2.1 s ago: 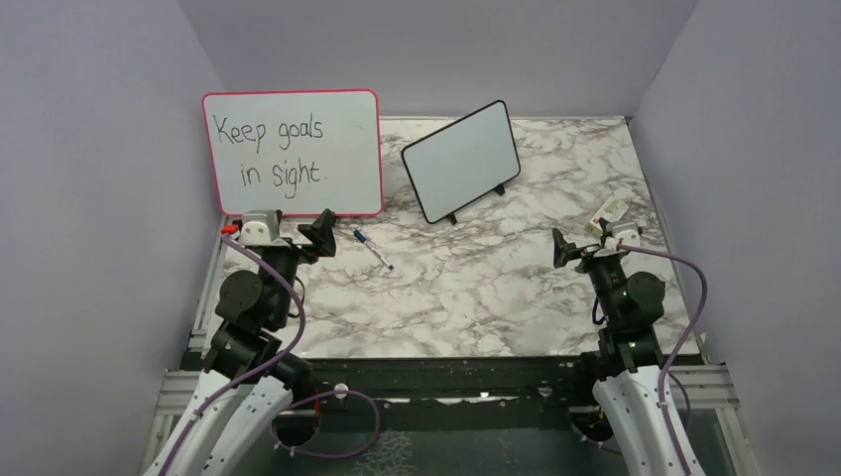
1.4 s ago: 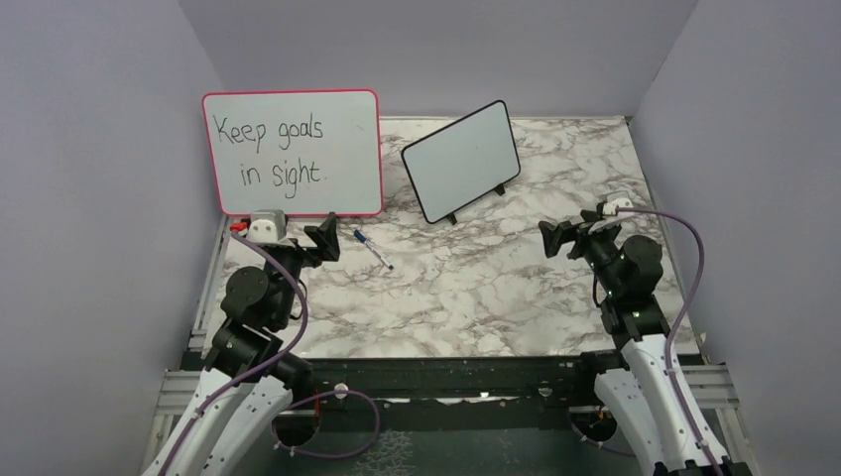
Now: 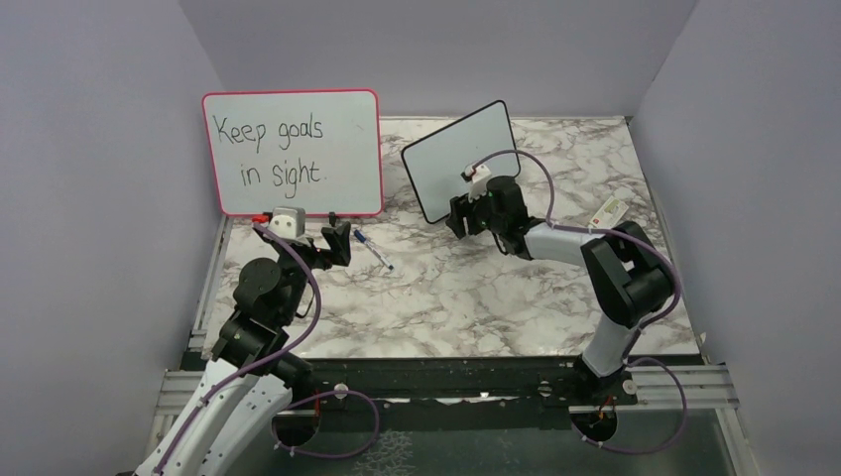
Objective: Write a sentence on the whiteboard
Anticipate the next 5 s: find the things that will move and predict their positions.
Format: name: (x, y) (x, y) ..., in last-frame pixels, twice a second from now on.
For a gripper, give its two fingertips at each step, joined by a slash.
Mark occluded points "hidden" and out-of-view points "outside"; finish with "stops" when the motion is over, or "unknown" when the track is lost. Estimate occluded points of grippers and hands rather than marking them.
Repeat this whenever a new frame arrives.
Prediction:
black-framed whiteboard: (463, 162) (463, 162) (466, 168) (472, 187) (479, 209) (480, 216) stops
robot's left gripper: (305, 216)/(348, 222) (305, 217)/(349, 223) (306, 216)/(349, 222) (305, 216)/(348, 222) (304, 216)/(348, 222) (308, 217)/(351, 223) (318, 221)/(359, 226) (326, 227)/(366, 227) (340, 233)/(378, 227) (347, 247)/(380, 235) (359, 247)/(376, 241)
robot's right gripper: (447, 221)/(465, 211) (444, 215)/(455, 210) (447, 217)/(448, 216) (453, 246)/(455, 245) (457, 265)/(459, 264) (457, 272)/(459, 271) (455, 277)/(469, 272) (464, 269)/(500, 260) (495, 257)/(534, 254) (503, 254)/(545, 250) (508, 255)/(549, 251)

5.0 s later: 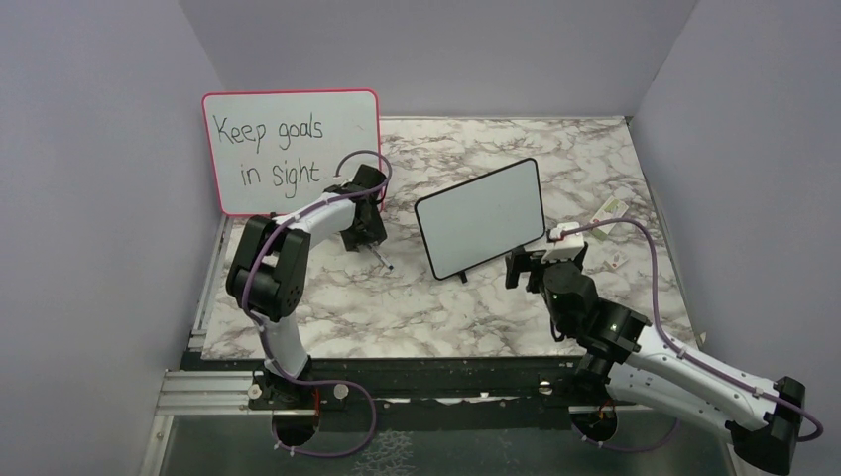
white marker pen: (374, 251) (372, 253) (364, 256) (371, 242) (386, 236) (405, 233) (409, 227) (413, 225) (416, 225) (419, 225) (435, 236)
blue marker cap: hidden hidden hidden hidden (376, 211) (391, 207) (391, 204) (393, 202) (396, 202) (398, 205) (413, 219)
robot's left gripper: (358, 247)/(376, 241) (364, 244)/(368, 243) (360, 250)/(360, 250) (367, 227)/(368, 227) (383, 220)/(383, 220) (399, 218)/(399, 218) (402, 214)/(402, 214) (405, 212)/(405, 212) (407, 213)/(407, 213) (405, 217)/(407, 212) (367, 224)/(391, 211)
robot's right gripper: (508, 255)/(549, 251) (513, 250)/(555, 248) (503, 254)/(544, 248) (486, 252)/(522, 241) (463, 254)/(496, 238) (430, 248)/(458, 234) (414, 235)/(437, 226) (410, 232)/(424, 227) (411, 227)/(420, 225) (414, 226)/(418, 225) (429, 242)/(432, 240)

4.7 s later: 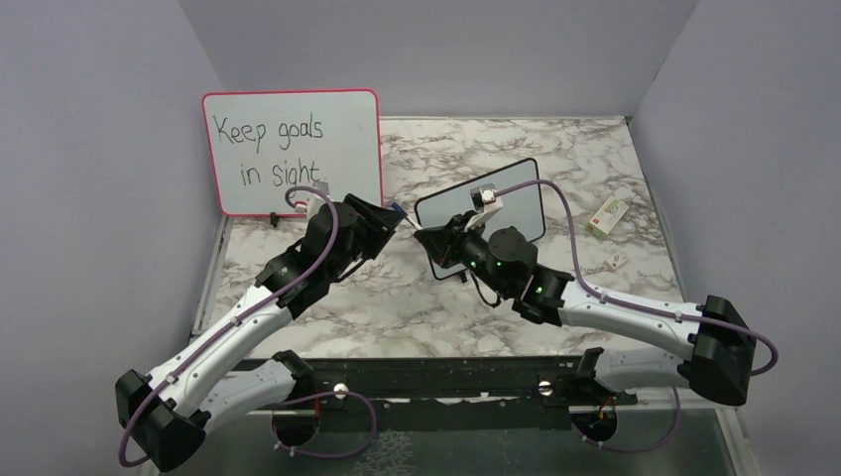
white marker pen: (420, 229) (444, 241) (459, 254) (454, 264) (448, 269) (445, 270) (444, 272) (444, 272) (444, 273) (444, 273) hidden
blue marker cap: (399, 209) (422, 226) (434, 243) (428, 256) (422, 263) hidden hidden hidden hidden hidden hidden
robot's left gripper: (392, 227)/(401, 212) (356, 219)/(390, 215) (390, 219)/(415, 251) (420, 238)/(427, 268) (429, 254)/(431, 268) (431, 261)/(432, 271) (431, 266)/(431, 272) (431, 269)/(431, 273) (429, 268)/(430, 272) stops
robot's right gripper: (418, 231)/(421, 230) (439, 247)/(442, 245) (459, 258)/(461, 255) (454, 267)/(456, 264) (448, 274)/(450, 270) (446, 274)/(447, 271) (446, 277)/(448, 273) (443, 273)/(448, 265) (441, 277)/(447, 269) stops

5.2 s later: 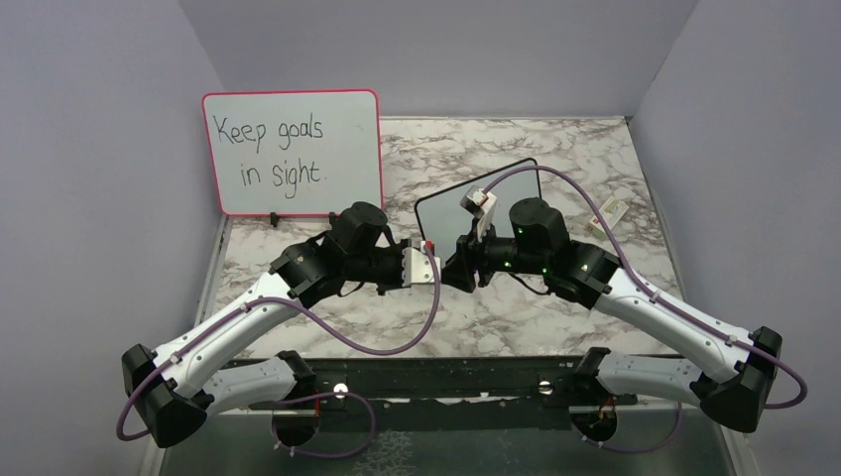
white marker pen: hidden hidden hidden hidden hidden hidden hidden (463, 274) (477, 265) (495, 252) (502, 250)
robot's left gripper: (424, 274)/(424, 277) (425, 272)/(425, 276) (425, 272)/(425, 275) (425, 272)/(425, 276) (426, 271)/(426, 275) (423, 268)/(423, 277) (426, 269)/(426, 275) (434, 270)/(434, 272) (416, 273)/(416, 276) (398, 255)/(399, 257) (386, 260)/(388, 261)
robot's right gripper: (435, 277)/(444, 264) (436, 279)/(443, 269) (436, 274)/(443, 265) (437, 274)/(442, 268) (439, 273)/(441, 271) (442, 273)/(443, 270) (441, 273)/(443, 271) (452, 273)/(454, 270) (478, 272)/(480, 269) (492, 252)/(495, 250) (501, 249)/(504, 247)

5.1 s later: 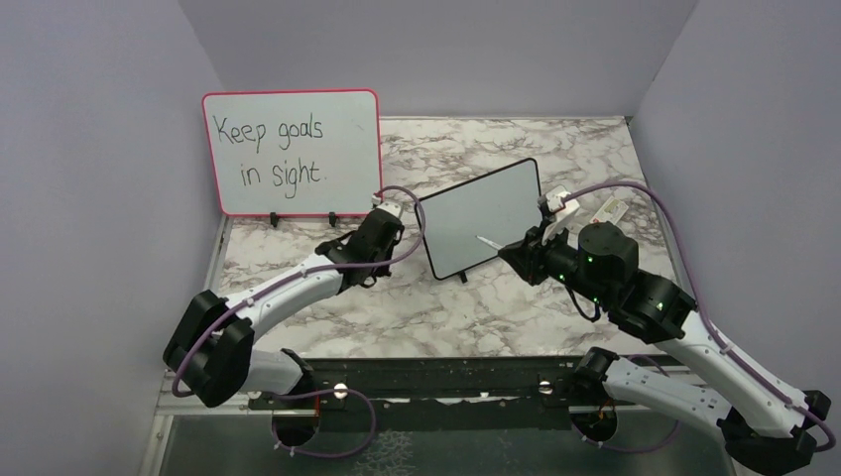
white marker pen: (503, 250) (506, 252) (507, 249) (508, 244) (500, 234) (488, 228) (475, 227) (463, 227) (456, 228) (449, 230) hidden
robot's left gripper: (379, 259)/(381, 260) (368, 266)/(370, 266) (361, 266)/(375, 266) (341, 238)/(379, 238) (347, 199)/(385, 202) (393, 177)/(422, 189) (410, 189)/(425, 196) (420, 195)/(425, 198) (425, 200)/(425, 200) stops
robot's right gripper: (501, 249)/(505, 247) (502, 252)/(505, 249) (502, 247)/(506, 244) (503, 243)/(506, 240) (495, 231)/(499, 229) (480, 224)/(484, 222) (471, 225)/(475, 223) (457, 224)/(460, 222) (449, 227)/(453, 224) (443, 227)/(447, 225) (437, 224)/(441, 222)

